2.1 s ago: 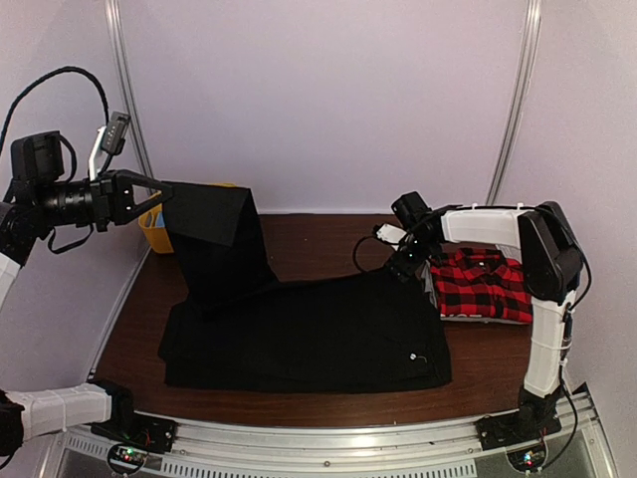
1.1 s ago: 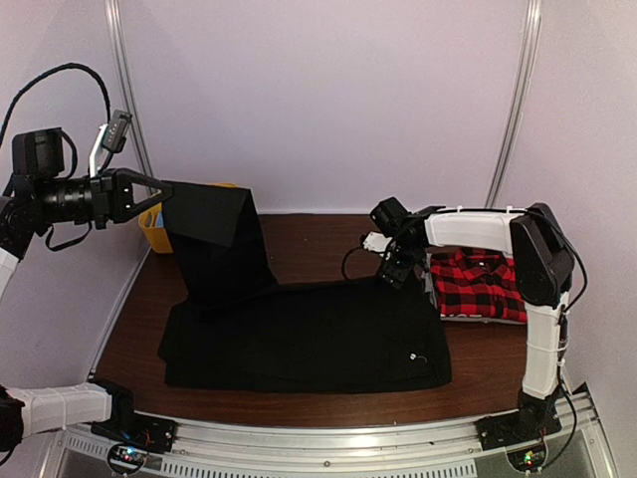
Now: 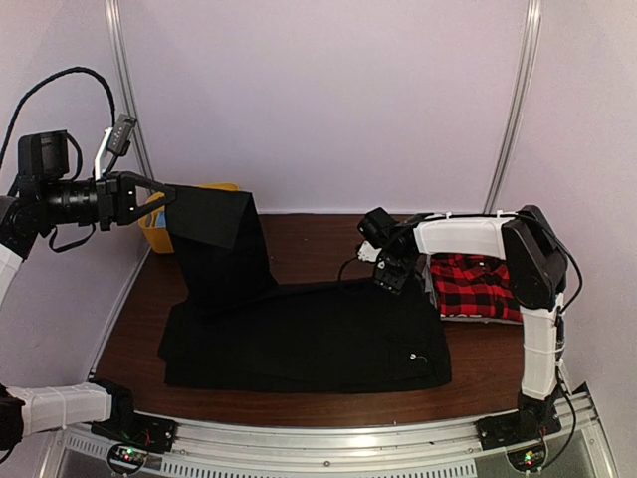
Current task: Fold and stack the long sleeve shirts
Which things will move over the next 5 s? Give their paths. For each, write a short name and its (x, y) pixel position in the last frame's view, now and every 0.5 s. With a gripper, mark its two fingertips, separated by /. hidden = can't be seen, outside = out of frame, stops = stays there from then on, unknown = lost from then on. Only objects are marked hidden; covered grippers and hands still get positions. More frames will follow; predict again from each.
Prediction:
left gripper: (176, 191)/(176, 196) (177, 191)/(177, 196) (178, 190)/(178, 195) (176, 181)/(176, 185) (175, 177)/(175, 182) (177, 179)/(177, 184) (178, 181)/(178, 186) (179, 184)/(179, 189) (178, 178)/(178, 183) (171, 153)/(171, 158) (167, 139)/(167, 144)
right gripper: (384, 288)/(389, 291) (381, 291)/(395, 298) (378, 292)/(400, 303) (379, 291)/(401, 302) (387, 278)/(404, 288) (389, 271)/(409, 275) (393, 271)/(413, 273) (397, 277)/(416, 279) (401, 279)/(418, 281) (411, 284)/(418, 286) (408, 296)/(414, 298)

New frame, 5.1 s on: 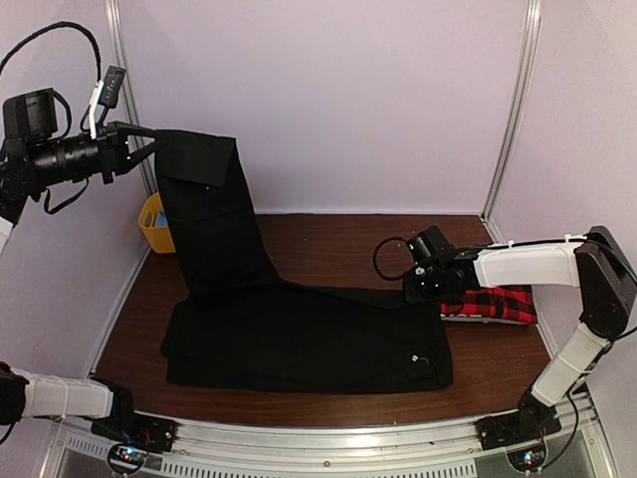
black long sleeve shirt: (281, 304) (283, 310) (285, 314) (288, 318) (290, 321) (294, 325) (297, 331) (301, 336) (304, 340) stops
left gripper: (166, 135)/(166, 140) (171, 163)/(171, 168) (174, 178)/(174, 183) (177, 194)/(177, 199) (188, 201)/(188, 206) (194, 216)/(194, 221) (193, 244)/(193, 249) (214, 253)/(214, 257) (243, 275)/(243, 279) (272, 286)/(272, 291) (278, 284)/(277, 289)
right gripper: (407, 300)/(413, 302) (408, 310)/(414, 312) (410, 311)/(416, 314) (413, 313)/(419, 315) (407, 308)/(413, 310) (399, 307)/(406, 310) (396, 306)/(403, 312) (389, 304)/(398, 315) (351, 312)/(363, 324) (294, 321)/(310, 334) (284, 338)/(302, 353)

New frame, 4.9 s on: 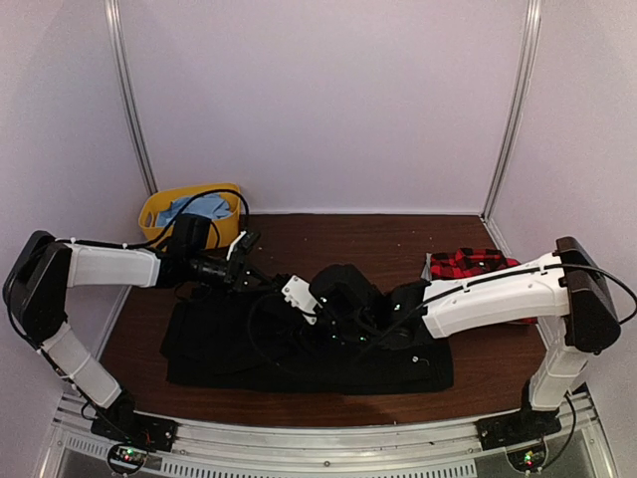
left gripper: (278, 284)/(277, 289) (279, 284)/(278, 289) (279, 283)/(277, 289) (280, 281)/(276, 293) (273, 275)/(266, 287) (255, 266)/(250, 272) (248, 279)/(243, 287) (244, 285)/(239, 294) stops
right gripper: (286, 339)/(304, 354) (273, 337)/(291, 353) (278, 339)/(290, 348) (283, 339)/(288, 343) (295, 334)/(300, 338) (313, 320)/(318, 324) (346, 307)/(350, 310) (369, 299)/(373, 302) (381, 297)/(384, 300) (389, 296)/(392, 299) (397, 297)/(401, 301)

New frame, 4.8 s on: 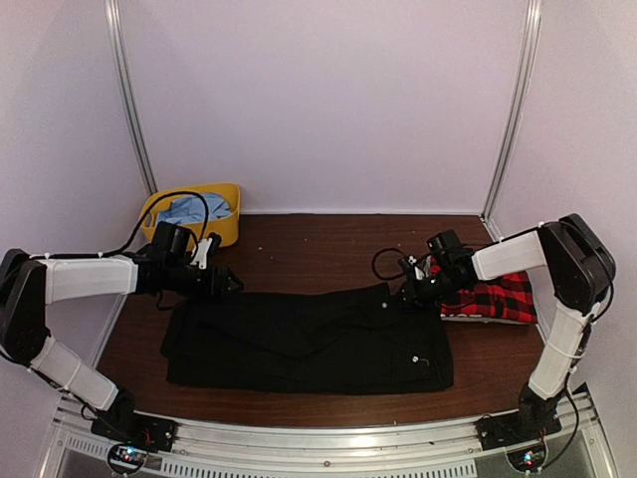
left gripper: (244, 285)/(239, 295) (244, 287)/(239, 297) (243, 287)/(238, 297) (243, 287)/(238, 297) (243, 287)/(238, 297) (243, 288)/(238, 298) (242, 289)/(236, 299) (240, 292)/(234, 303) (241, 298)/(234, 312) (242, 303)/(235, 320) (243, 308)/(235, 327)
right gripper: (395, 296)/(398, 299) (402, 300)/(407, 306) (400, 295)/(408, 305) (400, 296)/(408, 307) (399, 298)/(406, 309) (392, 300)/(398, 309) (400, 294)/(403, 298) (410, 295)/(413, 299) stops

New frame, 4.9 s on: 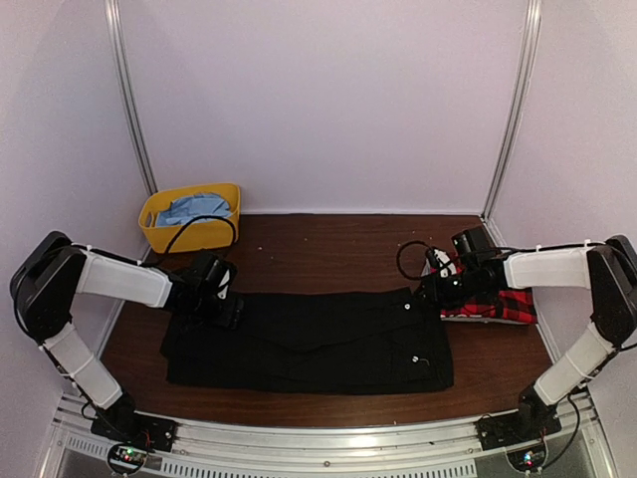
black long sleeve shirt: (308, 341) (308, 341) (308, 341) (311, 336) (316, 329) (326, 323) (331, 317) (322, 318) (312, 320) stops
left gripper: (243, 309)/(235, 328) (240, 300)/(234, 322) (232, 315)/(229, 337) (232, 320)/(230, 336) (240, 305)/(239, 312) (262, 281)/(261, 288) (286, 256)/(285, 262) (299, 241)/(298, 247) (295, 224)/(293, 235) (276, 210)/(271, 225) (255, 211)/(245, 227)
right gripper: (414, 293)/(419, 301) (395, 293)/(408, 309) (387, 296)/(404, 316) (390, 306)/(402, 322) (396, 322)/(402, 332) (403, 341)/(407, 349) (399, 364)/(402, 373) (351, 386)/(355, 394) (307, 383)/(316, 397) (300, 325)/(310, 345) (300, 237)/(305, 256)

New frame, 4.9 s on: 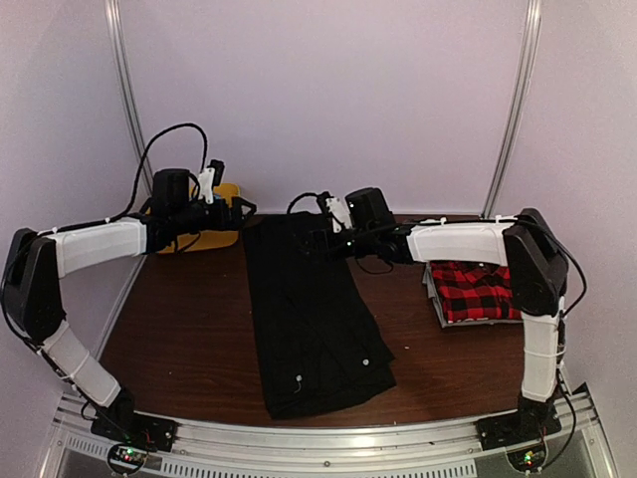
black long sleeve shirt: (311, 320) (311, 319) (317, 316) (329, 313) (330, 311) (330, 311) (330, 311) (330, 311) (330, 311) (331, 312) (331, 322)
left gripper: (257, 206)/(246, 222) (246, 241)/(240, 260) (251, 264)/(242, 281) (256, 274)/(243, 290) (248, 275)/(235, 292) (233, 273)/(219, 295) (265, 329)/(243, 351) (276, 393)/(255, 411) (282, 401)/(259, 419) (280, 403)/(262, 414) (256, 413)/(250, 418)
right gripper: (302, 237)/(308, 256) (293, 240)/(297, 254) (306, 245)/(308, 251) (334, 241)/(336, 250) (363, 237)/(364, 256) (402, 240)/(412, 265) (396, 307)/(417, 333) (366, 380)/(383, 401) (364, 400)/(386, 419) (374, 405)/(392, 419) (390, 421)/(397, 426)

